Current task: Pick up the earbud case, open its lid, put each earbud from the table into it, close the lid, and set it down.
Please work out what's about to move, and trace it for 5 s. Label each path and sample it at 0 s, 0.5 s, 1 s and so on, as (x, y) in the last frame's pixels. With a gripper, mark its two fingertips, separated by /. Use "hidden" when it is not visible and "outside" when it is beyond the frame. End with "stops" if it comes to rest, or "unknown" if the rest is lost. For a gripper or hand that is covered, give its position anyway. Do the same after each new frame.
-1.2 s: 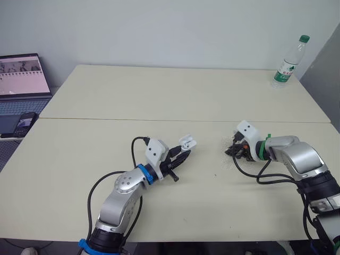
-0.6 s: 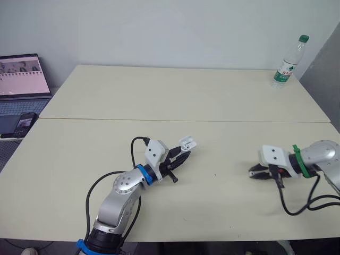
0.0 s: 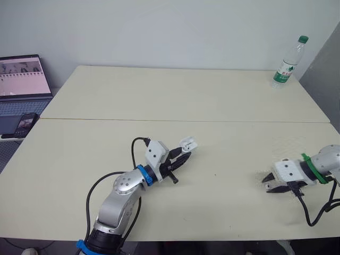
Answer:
white earbud case: (188, 146) (189, 146) (190, 146) (190, 146) (192, 141) (196, 133) (196, 131) (195, 132) (195, 134) (201, 150) (207, 163)
white earbud: (269, 186) (270, 186) (269, 186) (258, 178) (231, 145) (211, 114) (205, 121) (200, 126) (199, 131) (206, 149) hidden
white earbud: (186, 148) (187, 148) (188, 148) (188, 149) (190, 143) (193, 134) (194, 132) (193, 133) (193, 135) (198, 151) hidden
left gripper: (184, 147)/(191, 152) (185, 147)/(192, 152) (186, 147)/(193, 152) (186, 148)/(193, 153) (188, 143)/(196, 148) (193, 134)/(200, 138) (193, 133)/(201, 136) (192, 133)/(200, 137) (192, 135)/(199, 140) (197, 151)/(203, 158) (202, 161)/(207, 169)
right gripper: (261, 182)/(266, 192) (263, 179)/(269, 196) (269, 183)/(269, 193) (258, 177)/(257, 181) (230, 143)/(228, 147) (209, 113)/(206, 116) (204, 119)/(201, 123) (207, 119)/(197, 128) (212, 116)/(198, 128) (218, 126)/(211, 132) (218, 141)/(216, 143)

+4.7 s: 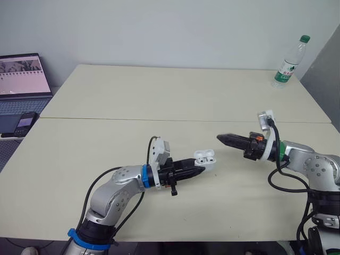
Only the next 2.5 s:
left gripper: (200, 160)/(206, 168) (203, 161)/(208, 170) (204, 161)/(209, 169) (206, 159)/(211, 165) (197, 159)/(203, 167) (171, 163)/(182, 181)
right gripper: (219, 135)/(217, 137) (218, 145)/(215, 147) (220, 149)/(218, 151) (229, 149)/(227, 152) (237, 153)/(235, 156) (243, 161)/(241, 166)

